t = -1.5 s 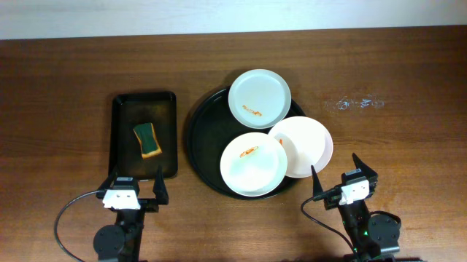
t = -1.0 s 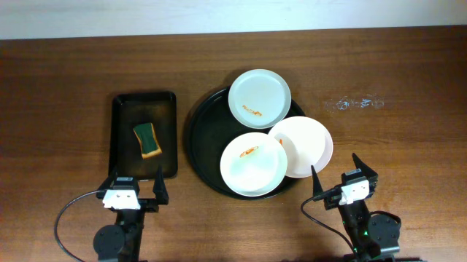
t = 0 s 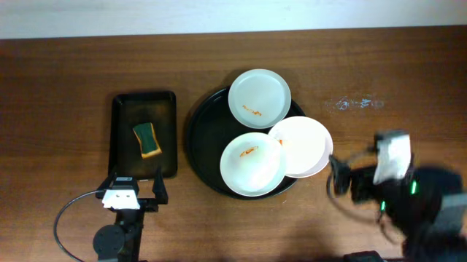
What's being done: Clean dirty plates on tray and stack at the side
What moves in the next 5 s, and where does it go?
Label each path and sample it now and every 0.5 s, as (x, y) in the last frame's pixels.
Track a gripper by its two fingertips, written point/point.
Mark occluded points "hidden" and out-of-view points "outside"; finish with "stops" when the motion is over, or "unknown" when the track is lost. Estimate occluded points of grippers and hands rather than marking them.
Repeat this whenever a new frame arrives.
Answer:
white plate: (253, 164) (253, 164) (253, 164) (253, 164) (253, 164) (250, 161) (258, 155) (263, 158) stops
robot's left gripper: (119, 166)/(158, 166) (119, 166)/(158, 166) (119, 167)/(158, 166) (119, 167)/(158, 166) (119, 167)/(158, 166) (119, 167)/(158, 166) (119, 167)/(158, 166) (126, 167)/(165, 171) (125, 126)/(161, 123) (140, 146)/(160, 139) (152, 145)/(152, 145)
robot's right gripper: (331, 154)/(375, 143) (290, 155)/(318, 156) (273, 157)/(305, 160) (276, 163)/(287, 163) (278, 165)/(287, 166) (282, 166)/(282, 166) (289, 135)/(289, 135) (291, 140)/(291, 140) stops

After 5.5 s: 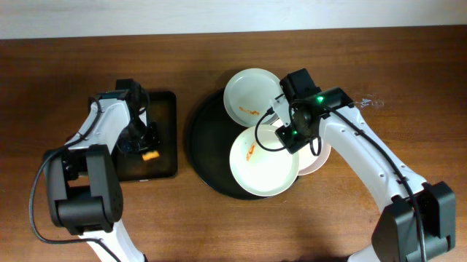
white plate: (264, 160) (264, 160) (264, 160) (258, 155) (258, 155) (258, 155) (258, 155) (255, 151) (263, 141) stops
robot's left gripper: (145, 155)/(159, 151) (137, 136)/(158, 130) (145, 130)/(145, 130) (149, 132)/(149, 132) (149, 132)/(149, 132) (149, 132)/(149, 132) (149, 133)/(149, 133) (149, 133)/(149, 133) (144, 138)/(157, 136) (154, 153)/(154, 153) (146, 142)/(161, 139)
robot's right gripper: (290, 141)/(290, 140) (290, 141)/(290, 140) (290, 140)/(290, 140) (289, 147)/(302, 143) (279, 158)/(293, 159) (281, 157)/(305, 161) (283, 155)/(297, 159) (284, 157)/(284, 157) (297, 137)/(298, 137) stops

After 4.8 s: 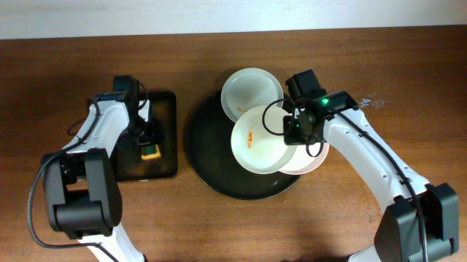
green and yellow sponge: (150, 144) (147, 139) (144, 134) (153, 124) (205, 121) (233, 135) (242, 148) (249, 159) (250, 158) (246, 149) (242, 140)
white plate: (265, 139) (265, 138) (266, 136) (255, 143) (254, 146) (257, 154) (259, 159) (259, 161) stops
robot's left gripper: (141, 145)/(164, 141) (149, 136)/(149, 136) (147, 130)/(147, 130) (161, 122)/(161, 122) (207, 112)/(207, 112) (243, 133)/(243, 133) (241, 149)/(241, 149) (258, 162)/(258, 162) (256, 158)/(256, 158) (251, 143)/(251, 143) (244, 121)/(244, 121)
robot's right gripper: (296, 137)/(297, 137) (297, 127)/(297, 127) (299, 131)/(299, 131) (286, 137)/(286, 137) (286, 145)/(286, 145) (290, 155)/(290, 155) (290, 159)/(290, 159) (290, 162)/(290, 162) stops

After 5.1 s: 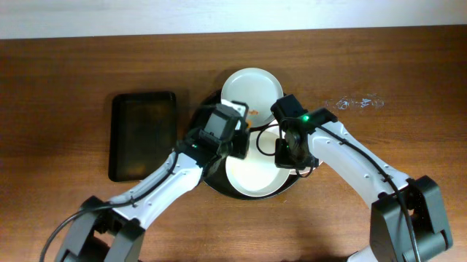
green and yellow sponge: (242, 138) (249, 159) (246, 150) (236, 135) (243, 156) (246, 161) (246, 152) (217, 145) (180, 137) (150, 132) (150, 139)
white plate: (258, 164) (260, 162) (260, 162) (259, 164) (259, 165) (260, 164) (260, 164) (256, 153) (251, 140) (245, 128) (237, 121)
robot's left gripper: (244, 135)/(244, 135) (253, 153)/(253, 153) (246, 140)/(246, 140) (231, 114)/(231, 114) (245, 160)/(245, 160) (245, 154)/(245, 154) (243, 138)/(243, 138) (234, 128)/(234, 128) (191, 95)/(191, 95) (148, 134)/(148, 134) (147, 142)/(147, 142)
robot's right gripper: (289, 165)/(290, 165) (290, 164)/(290, 164) (290, 164)/(290, 164) (290, 166)/(290, 166) (290, 165)/(290, 165) (290, 165)/(290, 165) (290, 165)/(290, 165) (290, 165)/(290, 165) (290, 155)/(290, 155) (264, 114)/(264, 114) (261, 109)/(261, 109)

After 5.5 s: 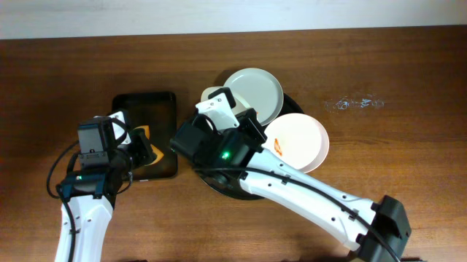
white plate: (228, 114) (358, 97) (368, 113) stops
pale pink plate: (296, 143) (296, 143) (296, 143) (296, 143) (296, 143) (296, 143) (296, 140) (272, 140) stops
robot's left gripper: (147, 143)/(147, 143) (147, 144)/(147, 144) (148, 144)/(148, 144) (145, 143)/(145, 143) (148, 145)/(148, 145) (148, 145)/(148, 145) (147, 144)/(147, 144) (147, 136)/(147, 136) (142, 154)/(159, 152) (133, 146)/(160, 143) (146, 136)/(150, 136)
robot's right gripper: (253, 112)/(253, 112) (393, 105)/(393, 105) (386, 124)/(410, 144) (329, 112)/(354, 119) (311, 139)/(330, 140) (313, 146)/(325, 146) (326, 139)/(327, 139) (303, 135)/(303, 135) stops

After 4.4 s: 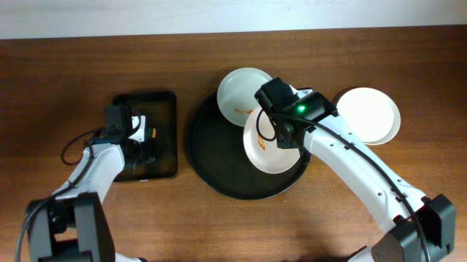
green and yellow sponge: (149, 144) (147, 147) (148, 143) (149, 139) (157, 133) (173, 127) (224, 139) (258, 155) (262, 160) (265, 161) (267, 161)
pale pink plate: (273, 139) (273, 139) (276, 141) (279, 139) (279, 139) (272, 150) (266, 161) (271, 163) (274, 159) (272, 154) (271, 151)
robot's left gripper: (139, 154)/(158, 152) (141, 139)/(156, 138) (139, 146)/(159, 144) (145, 129)/(146, 129) (152, 144)/(152, 144) (172, 134)/(172, 134) (238, 147)/(238, 147) (259, 164)/(259, 164) (263, 167)/(263, 167) (267, 171)/(267, 171) (264, 165)/(265, 165)
robot's right gripper: (304, 135)/(304, 135) (304, 135)/(304, 135) (305, 136)/(305, 136) (313, 131)/(313, 131) (314, 131)/(314, 131) (303, 149)/(303, 149) (300, 160)/(300, 160) (294, 170)/(294, 170) (306, 166)/(306, 166) (305, 167)/(305, 167) (293, 162)/(302, 163)

